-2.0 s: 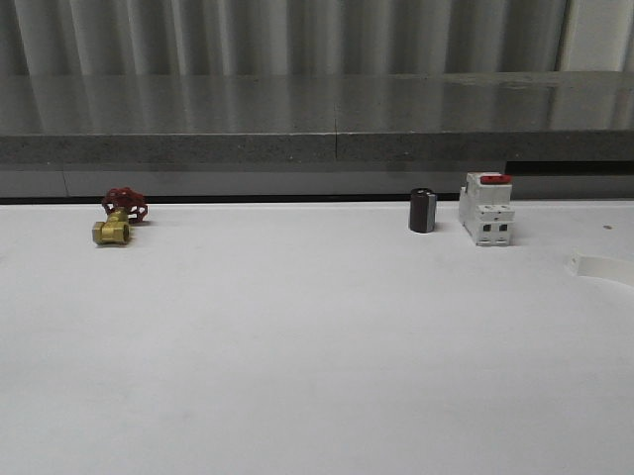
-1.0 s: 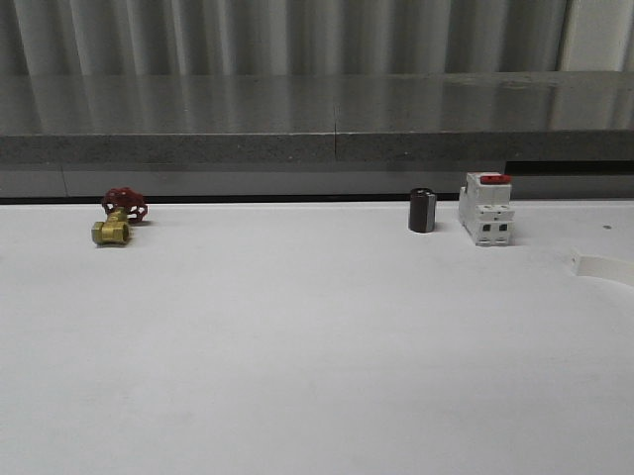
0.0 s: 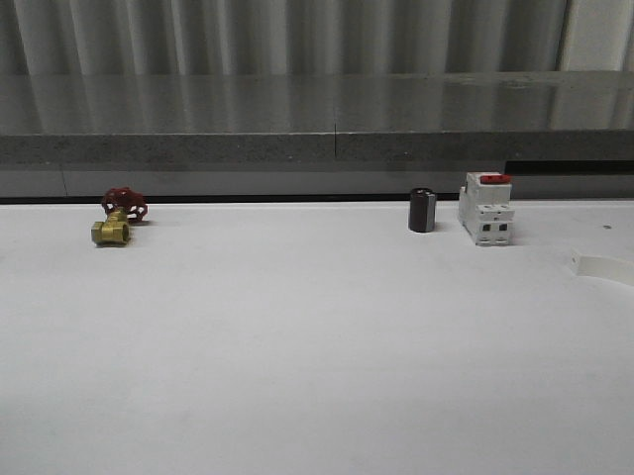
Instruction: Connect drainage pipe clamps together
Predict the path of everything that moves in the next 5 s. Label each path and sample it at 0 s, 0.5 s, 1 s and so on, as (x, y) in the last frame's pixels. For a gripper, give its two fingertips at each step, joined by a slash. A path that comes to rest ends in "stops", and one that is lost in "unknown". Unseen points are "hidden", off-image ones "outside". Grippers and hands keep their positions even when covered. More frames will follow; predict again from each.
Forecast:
white half-ring pipe clamp: hidden hidden hidden hidden hidden hidden (1, 174) (119, 185) (259, 261) (280, 305) (281, 308)
robot's left gripper: outside outside outside outside outside outside outside (98, 180)/(120, 176) (229, 274)/(250, 272) (238, 316)/(259, 313) (234, 317)/(263, 313)

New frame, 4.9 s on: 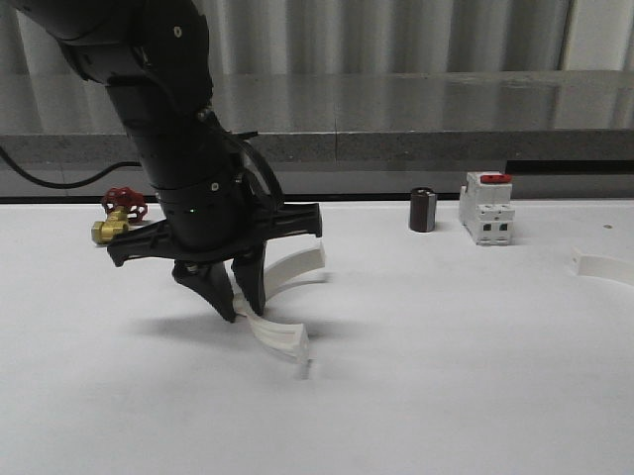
white half-ring pipe clamp: (280, 305) (282, 319) stops
robot's left gripper: (238, 316)/(260, 313) (218, 315)/(277, 308) (98, 114)/(158, 112) outside outside outside stops

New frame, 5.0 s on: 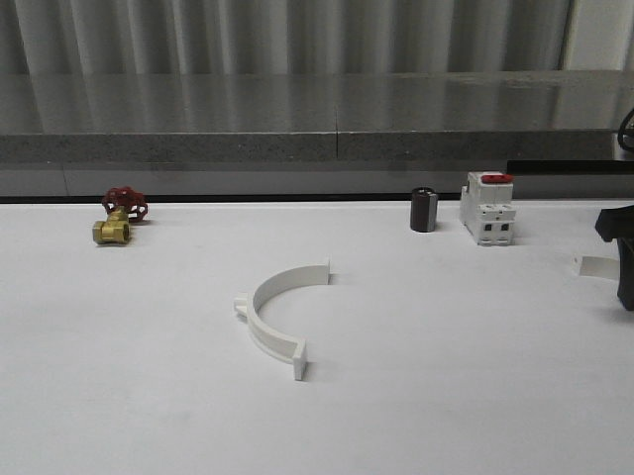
white half-ring pipe clamp: (610, 273) (608, 279) (548, 269) (466, 268) (408, 287) (374, 295) (368, 295) (369, 315) (357, 318) stops
robot's right gripper: outside outside (591, 257)/(617, 260) (483, 256)/(509, 259) (416, 285)/(440, 287) (392, 294)/(416, 296) (391, 296)/(415, 299) (395, 317)/(419, 320) (382, 322)/(406, 326) (365, 317)/(404, 325) (351, 270)/(409, 279)

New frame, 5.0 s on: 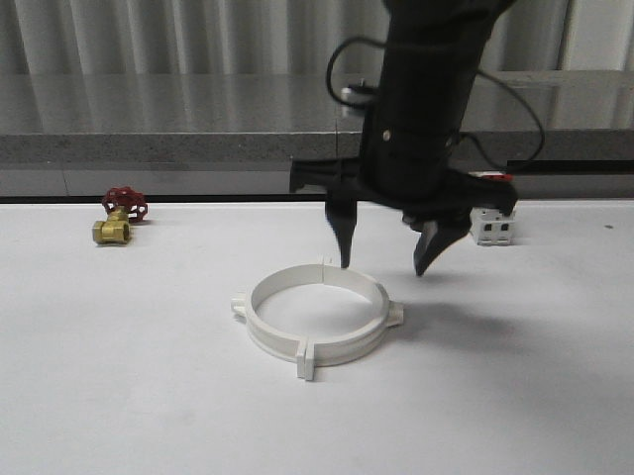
robot's right gripper: (354, 258)/(412, 267) (557, 89)/(632, 91) outside outside outside outside outside outside stops

